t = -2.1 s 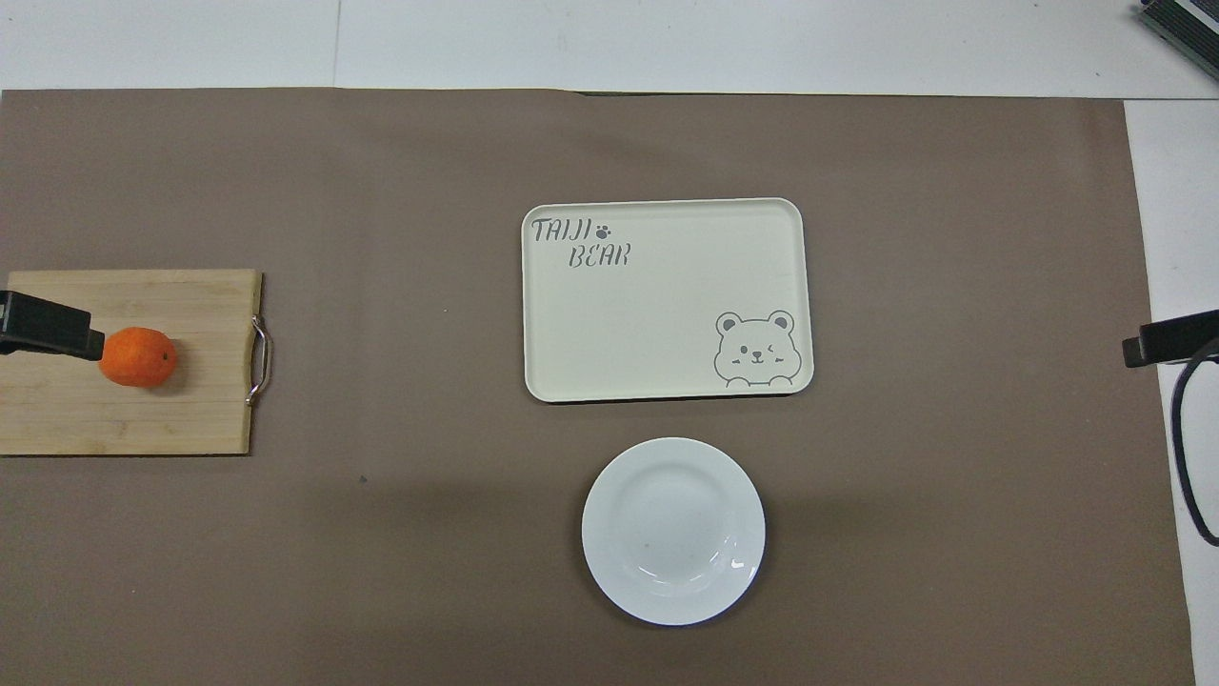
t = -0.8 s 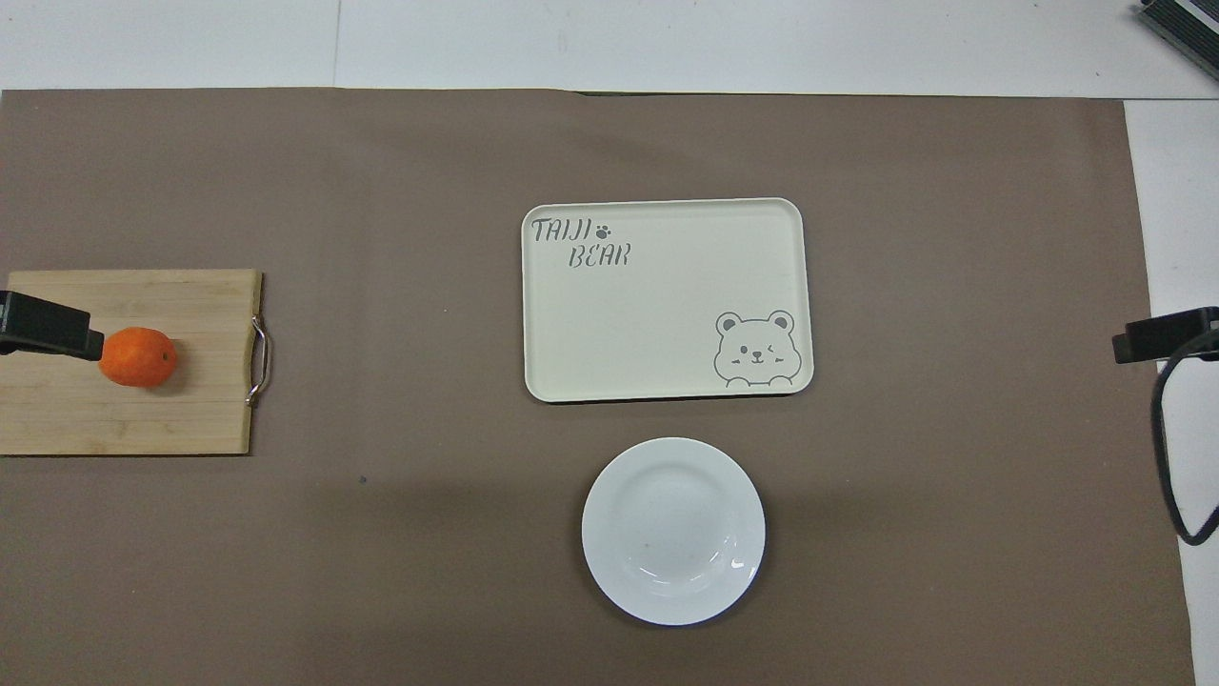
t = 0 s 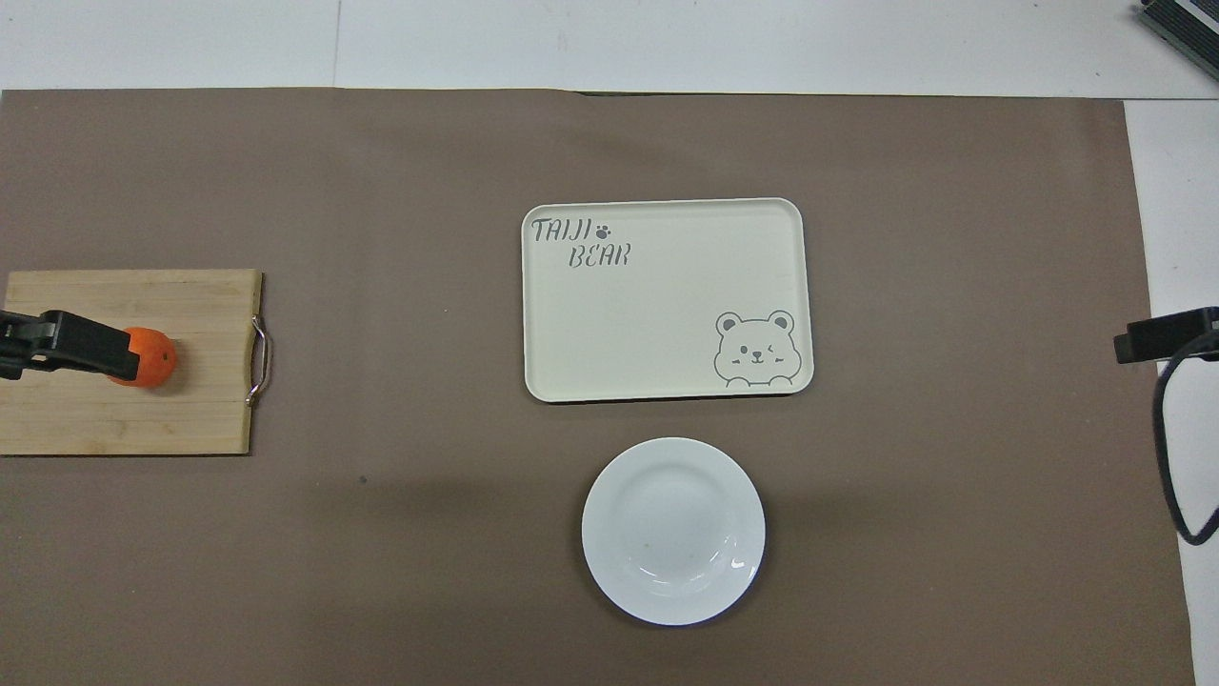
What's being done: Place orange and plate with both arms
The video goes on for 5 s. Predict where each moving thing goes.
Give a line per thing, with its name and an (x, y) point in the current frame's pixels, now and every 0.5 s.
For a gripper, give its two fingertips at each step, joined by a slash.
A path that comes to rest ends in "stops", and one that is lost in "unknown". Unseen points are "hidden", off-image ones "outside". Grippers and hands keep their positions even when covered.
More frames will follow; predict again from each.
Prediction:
orange: (137, 356) (137, 356) (137, 356) (137, 356) (137, 356) (137, 356) (137, 356) (137, 356) (134, 355) (120, 339) (115, 313)
robot's left gripper: (123, 366)/(14, 366) (162, 341)/(64, 344) (147, 322)/(54, 329) (135, 326)/(50, 336) (139, 322)/(64, 318) (166, 349)/(96, 343) (158, 333)/(86, 326) (159, 358)/(91, 353) (162, 355)/(108, 351) (150, 346)/(96, 341) (146, 314)/(87, 306)

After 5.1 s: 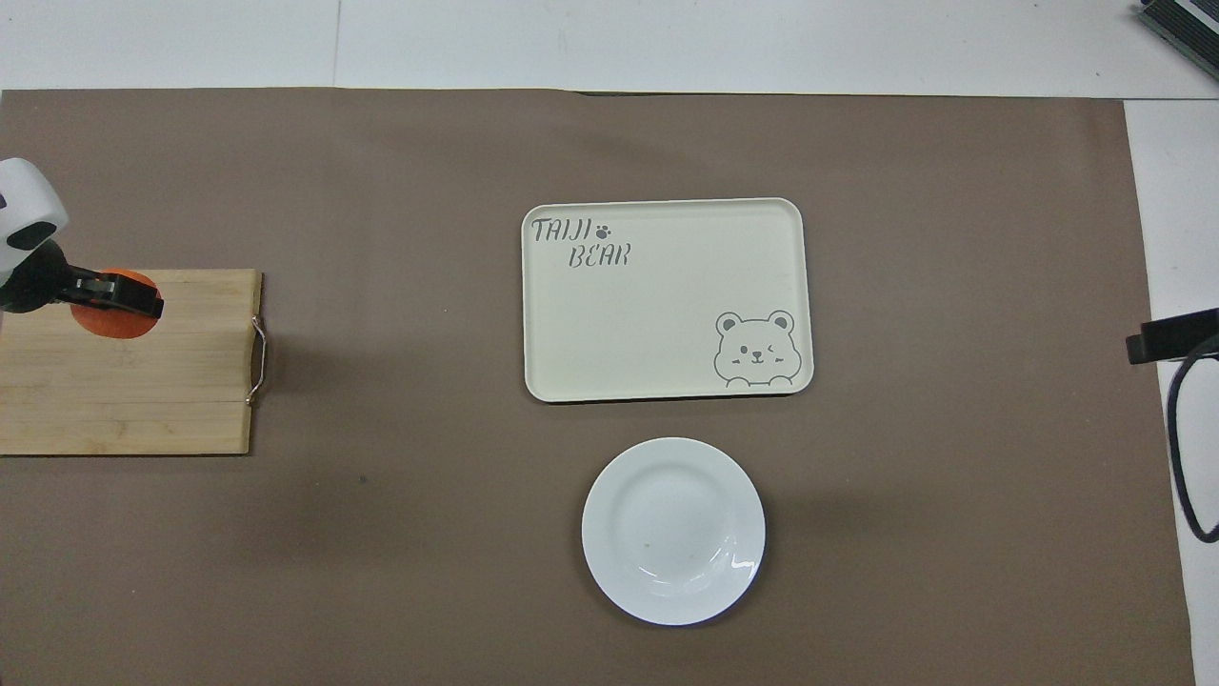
orange: (114, 305) (149, 311) (222, 339) (322, 374) (419, 393) (524, 442) hidden hidden (680, 528) stops
robot's left gripper: (149, 306)/(88, 299) (179, 306)/(110, 302) (264, 342)/(189, 339) (364, 378)/(289, 370) (453, 394)/(382, 383) (596, 461)/(532, 457) (670, 505)/(610, 508) (685, 514)/(631, 518) (704, 510)/(635, 521) (614, 422)/(540, 453) (521, 353)/(448, 400)
robot's right gripper: outside/(1139, 350) outside/(1137, 350) outside/(1149, 354) outside/(1147, 353) outside/(1147, 353) outside/(1147, 354) outside/(1155, 355) outside/(1154, 354) outside/(1145, 357) (1060, 379)/(983, 377) (921, 431)/(872, 422)

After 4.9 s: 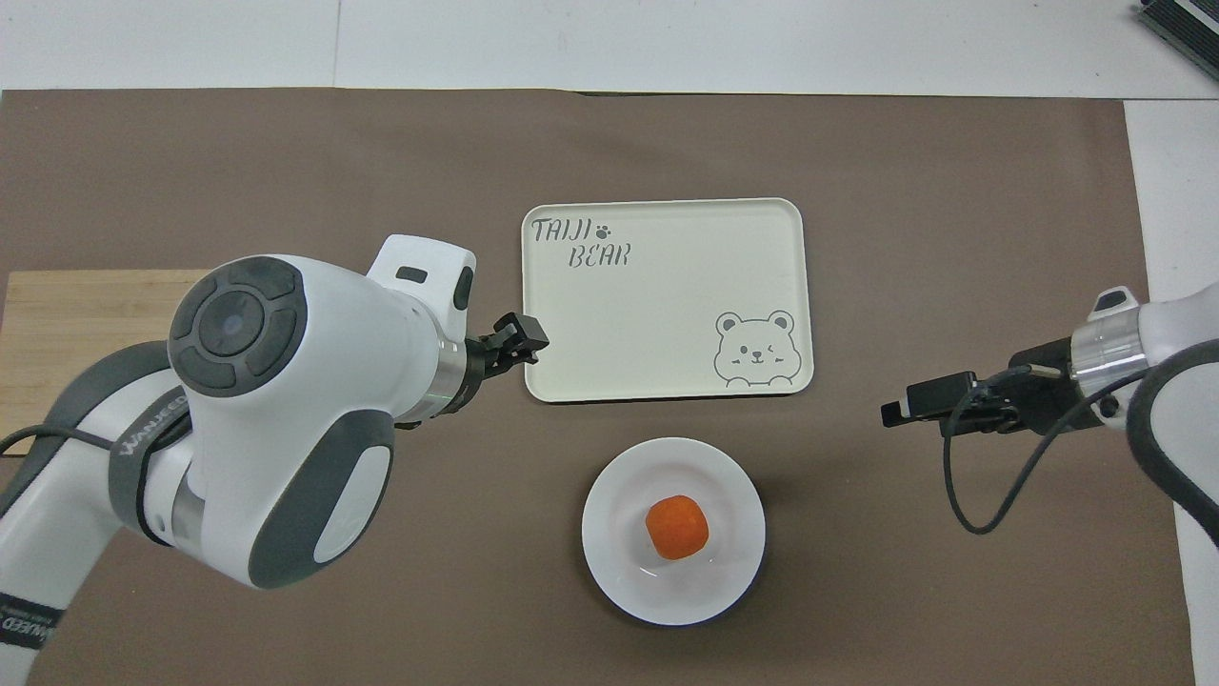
orange: (676, 526) (676, 526) (676, 526) (676, 526) (676, 526) (676, 526) (671, 541) (687, 530) (687, 448) (684, 368) (663, 324)
white round plate: (672, 530) (672, 530) (672, 530) (672, 530) (672, 530) (672, 530) (667, 532) (666, 491) (672, 409) (674, 331) (661, 292)
robot's left gripper: (523, 351)/(451, 397) (467, 318)/(390, 361) (351, 292)/(264, 309) (252, 289)/(157, 276) (167, 300)/(66, 292) (142, 312)/(36, 305) (141, 329)/(35, 323) stops
robot's right gripper: (938, 426)/(885, 416) (857, 467)/(824, 463) (808, 504)/(785, 507) (786, 523)/(766, 530) (757, 535)/(736, 542) (739, 538)/(728, 541) (729, 538)/(728, 538) (730, 507)/(730, 507) (736, 427)/(735, 426) (736, 336)/(735, 335) (721, 317)/(720, 316)

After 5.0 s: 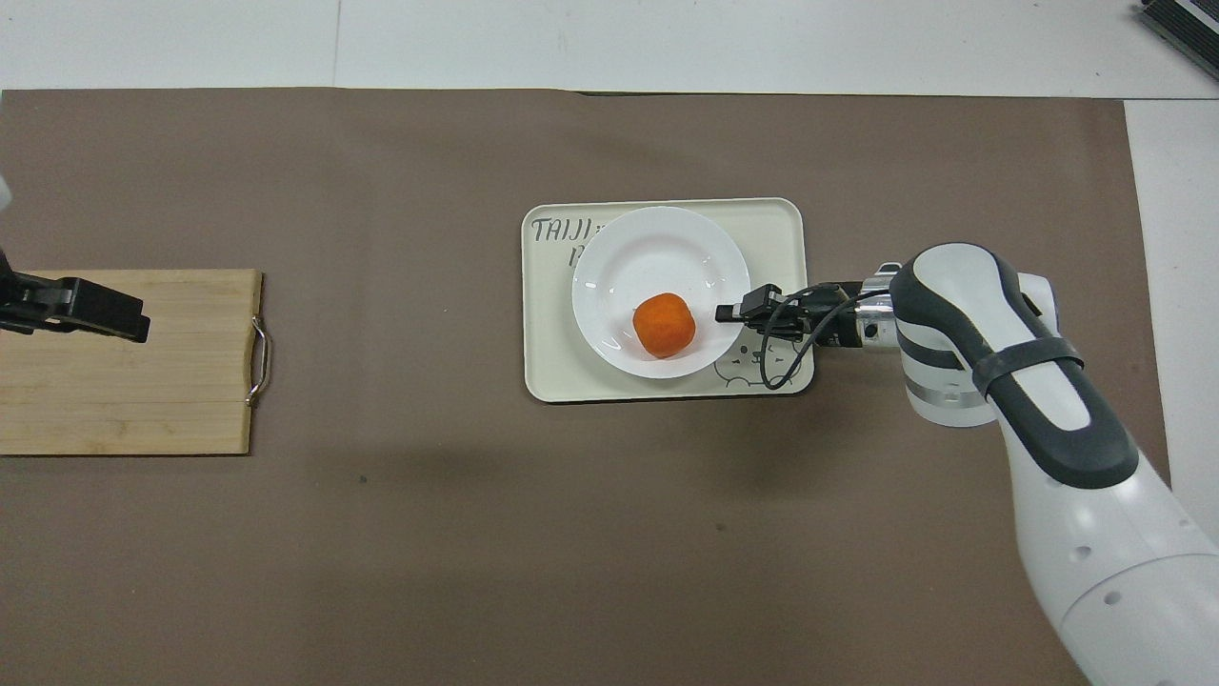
robot's right gripper: (720, 316)/(719, 315) (729, 330)/(720, 322) (780, 329)/(744, 308) (912, 313)/(846, 304) (1082, 346)/(997, 329) (1168, 340)/(1076, 321) (1213, 335)/(1110, 324) outside/(1129, 323) outside/(1131, 323) outside/(1131, 332) outside/(1130, 349)

